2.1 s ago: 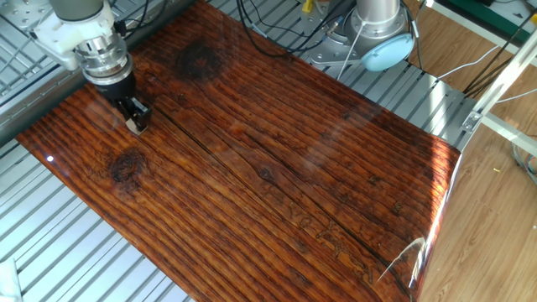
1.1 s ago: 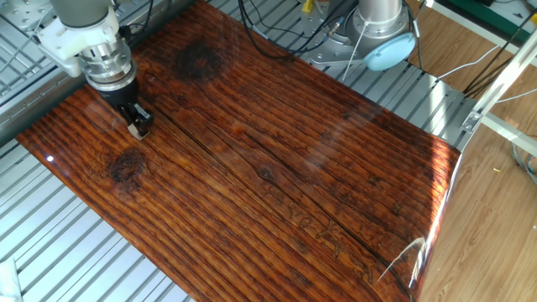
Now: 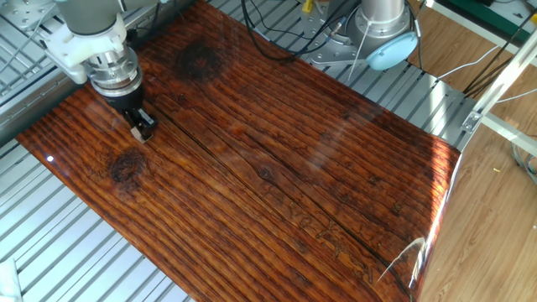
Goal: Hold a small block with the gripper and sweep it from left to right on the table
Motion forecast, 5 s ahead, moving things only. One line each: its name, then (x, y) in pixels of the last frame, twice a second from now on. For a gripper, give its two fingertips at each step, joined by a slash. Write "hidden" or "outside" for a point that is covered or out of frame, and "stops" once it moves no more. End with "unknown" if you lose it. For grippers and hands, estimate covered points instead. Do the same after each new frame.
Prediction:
small wooden block: (142, 133) (143, 134) (145, 135) (147, 136) (149, 137) (150, 138) (151, 139) stops
gripper: (144, 136)/(144, 136) (146, 137)/(145, 136) (148, 138)/(147, 138) (151, 140)/(150, 139) (154, 142)/(154, 142) stops

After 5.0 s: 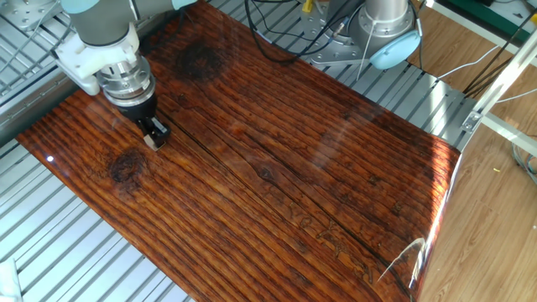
small wooden block: (154, 141) (157, 144) (160, 146) (164, 150) (166, 151) (163, 148) (158, 145) (158, 145) (159, 146) (160, 147) (164, 149)
gripper: (155, 142)/(155, 142) (155, 143)/(155, 143) (157, 146)/(157, 146) (166, 153)/(166, 153) (168, 154)/(168, 153) (166, 149)/(166, 149) (160, 145)/(159, 145) (159, 146)/(159, 146) (160, 147)/(160, 147) (162, 149)/(161, 149) (165, 150)/(165, 149)

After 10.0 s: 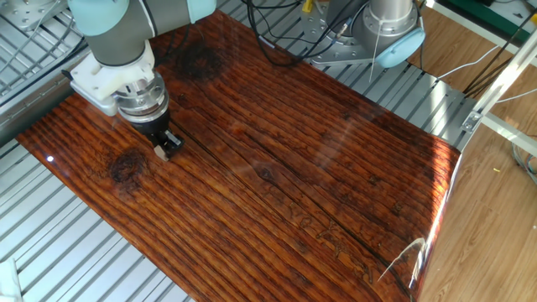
small wooden block: (164, 151) (166, 154) (171, 157) (172, 161) (172, 163) (170, 164) (168, 163) (167, 163) (165, 162) (160, 159) (160, 163)
gripper: (166, 153)/(166, 153) (168, 154)/(168, 154) (172, 158)/(172, 158) (175, 163)/(175, 162) (174, 162)/(174, 162) (172, 163)/(171, 163) (169, 164)/(169, 164) (168, 164)/(167, 164) (168, 164)/(168, 164) (163, 159)/(163, 158) (163, 163)/(162, 163)

